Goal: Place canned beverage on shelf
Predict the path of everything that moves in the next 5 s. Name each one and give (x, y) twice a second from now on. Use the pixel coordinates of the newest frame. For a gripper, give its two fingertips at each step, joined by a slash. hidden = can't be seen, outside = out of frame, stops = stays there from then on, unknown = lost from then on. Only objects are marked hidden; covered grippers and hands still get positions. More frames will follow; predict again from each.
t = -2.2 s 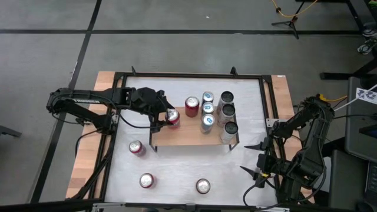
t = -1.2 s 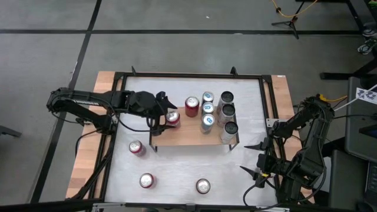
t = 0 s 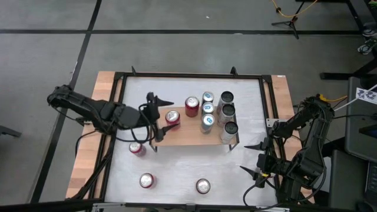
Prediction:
red soda can: (173, 120) (173, 120) (173, 120) (173, 120) (173, 120) (174, 120) (176, 119) (176, 116) (170, 113) (166, 111) (166, 110)
robot's left gripper: (175, 103)/(179, 123) (166, 106)/(173, 123) (167, 111)/(175, 127) (170, 112)/(179, 127) (170, 112)/(179, 126) (172, 114)/(178, 124) (175, 113)/(180, 124) (177, 110)/(180, 122) (171, 105)/(173, 118) (167, 103)/(169, 115) (167, 102)/(168, 113)

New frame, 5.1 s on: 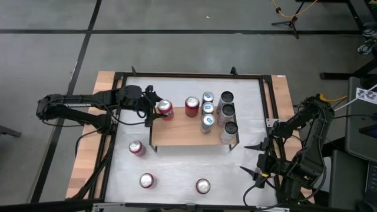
robot's left gripper: (167, 103)/(167, 114) (167, 102)/(167, 115) (167, 102)/(167, 115) (167, 103)/(167, 116) (167, 102)/(167, 115) (167, 100)/(167, 116) (169, 98)/(169, 114) (172, 95)/(173, 113) (172, 96)/(172, 116) (169, 98)/(170, 117) (169, 106)/(167, 126)
robot's right gripper: (240, 166)/(244, 148) (240, 166)/(244, 148) (240, 166)/(244, 148) (240, 166)/(244, 148) (240, 166)/(244, 148) (240, 166)/(244, 148) (240, 166)/(244, 148) (240, 166)/(244, 148) (238, 179)/(241, 160) (245, 184)/(246, 165) (265, 178)/(263, 159)

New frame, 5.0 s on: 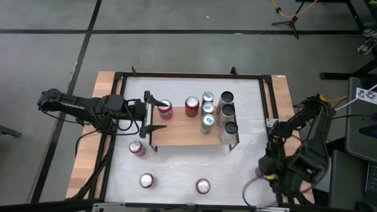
red soda can: (263, 173) (263, 173) (263, 173) (263, 173) (263, 173) (263, 174) (263, 177) (243, 182) (236, 176) (228, 170) (228, 169)
robot's left gripper: (169, 106)/(167, 126) (168, 112)/(166, 131) (168, 112)/(165, 131) (168, 112)/(165, 132) (168, 112)/(165, 132) (168, 112)/(165, 132) (168, 113)/(165, 132) (168, 113)/(165, 132) (168, 113)/(165, 132) (169, 116)/(164, 136) (178, 134)/(171, 155)
robot's right gripper: (265, 178)/(263, 159) (271, 178)/(267, 161) (273, 180)/(268, 163) (271, 181)/(266, 164) (271, 181)/(266, 165) (270, 181)/(264, 166) (267, 184)/(265, 170) (245, 184)/(249, 173) (229, 171)/(236, 162) (227, 169)/(234, 161) (225, 174)/(232, 166)

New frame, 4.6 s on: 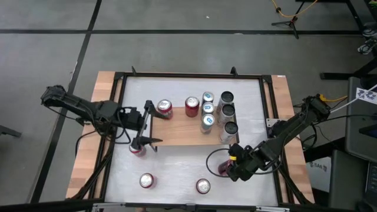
red soda can: (227, 168) (229, 169) (231, 169) (233, 169) (235, 167) (238, 165) stops
robot's left gripper: (169, 119)/(163, 140) (180, 138)/(174, 159) (186, 144)/(182, 164) stops
robot's right gripper: (227, 170)/(234, 161) (225, 174)/(232, 166) (226, 175)/(233, 168) (232, 169)/(241, 161) (236, 165)/(245, 157) (236, 166)/(246, 157) (235, 166)/(246, 156) (234, 166)/(246, 156) (241, 163)/(252, 151) (255, 163)/(265, 149) (254, 164)/(264, 152)

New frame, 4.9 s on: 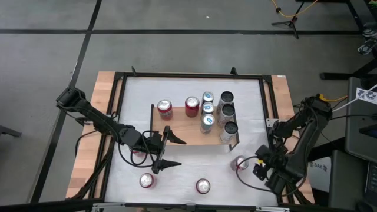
red soda can: (239, 163) (237, 163) (231, 162) (230, 161) (229, 161) (225, 161) (218, 162) (216, 163) stops
robot's left gripper: (186, 144)/(182, 164) (186, 144)/(182, 164) (186, 144)/(182, 164) (186, 144)/(182, 164) (186, 144)/(182, 164) (186, 144)/(182, 164) (186, 144)/(182, 164) (186, 144)/(182, 164) (186, 143)/(182, 163) (201, 147)/(199, 168) (216, 155)/(214, 176)
robot's right gripper: (256, 163)/(267, 151) (245, 165)/(254, 154) (238, 165)/(247, 153) (239, 165)/(249, 154) (238, 161)/(249, 150) (230, 156)/(240, 146) (223, 158)/(232, 147) (218, 158)/(228, 148) (219, 159)/(229, 148) (225, 159)/(235, 148) (232, 167)/(240, 155)

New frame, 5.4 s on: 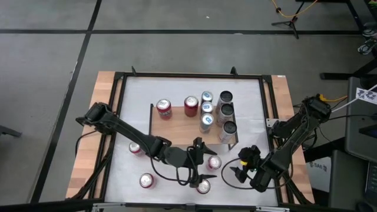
robot's left gripper: (217, 155)/(216, 176) (219, 153)/(221, 172) (215, 154)/(218, 172) (214, 154)/(216, 171) (215, 154)/(217, 171) (215, 153)/(218, 171) (215, 153)/(218, 170) (218, 153)/(221, 171) (214, 155)/(222, 171) (204, 156)/(215, 168) (204, 157)/(215, 169)
robot's right gripper: (230, 167)/(238, 155) (234, 172)/(241, 160) (234, 172)/(241, 159) (233, 172)/(240, 158) (231, 169)/(238, 155) (226, 162)/(233, 149) (221, 162)/(229, 149) (219, 162)/(227, 149) (220, 163)/(228, 150) (219, 162)/(227, 149) (216, 165)/(224, 152)

